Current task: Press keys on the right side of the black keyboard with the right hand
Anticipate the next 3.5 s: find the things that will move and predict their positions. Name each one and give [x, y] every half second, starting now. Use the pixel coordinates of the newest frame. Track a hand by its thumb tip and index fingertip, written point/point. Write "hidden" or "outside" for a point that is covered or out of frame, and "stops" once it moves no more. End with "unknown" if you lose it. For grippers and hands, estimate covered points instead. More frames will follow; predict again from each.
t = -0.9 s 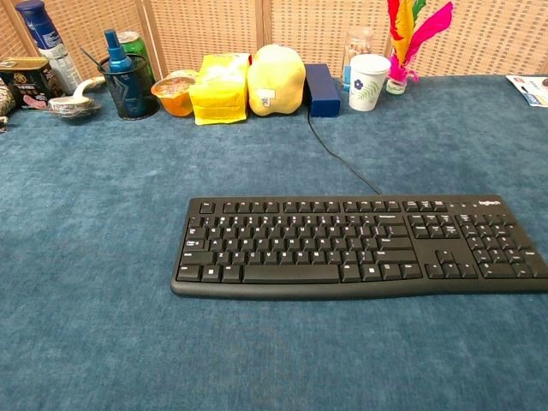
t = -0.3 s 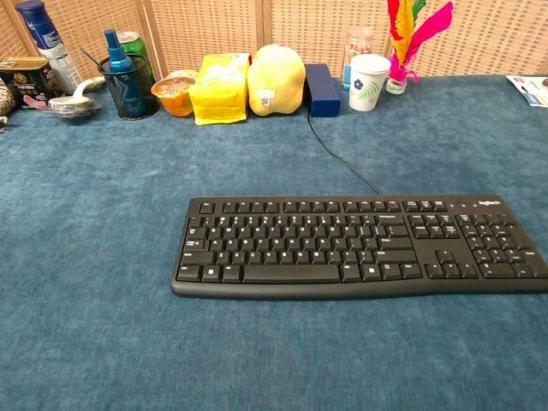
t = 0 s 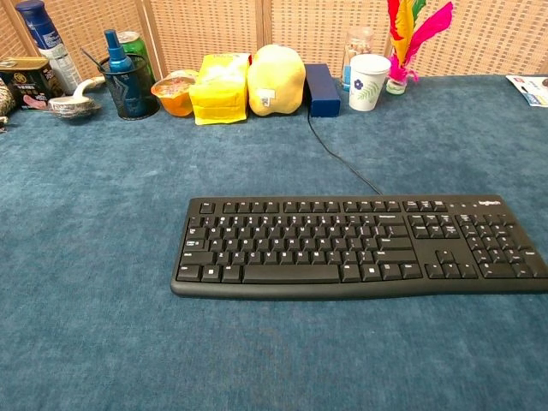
white five-fingered robot hand: outside [508, 106]/[456, 113] [501, 184]/[456, 193] [493, 199]/[453, 207] [484, 210]/[447, 218] [481, 213]/[446, 222] [479, 213]/[447, 223] [509, 167]/[468, 176]

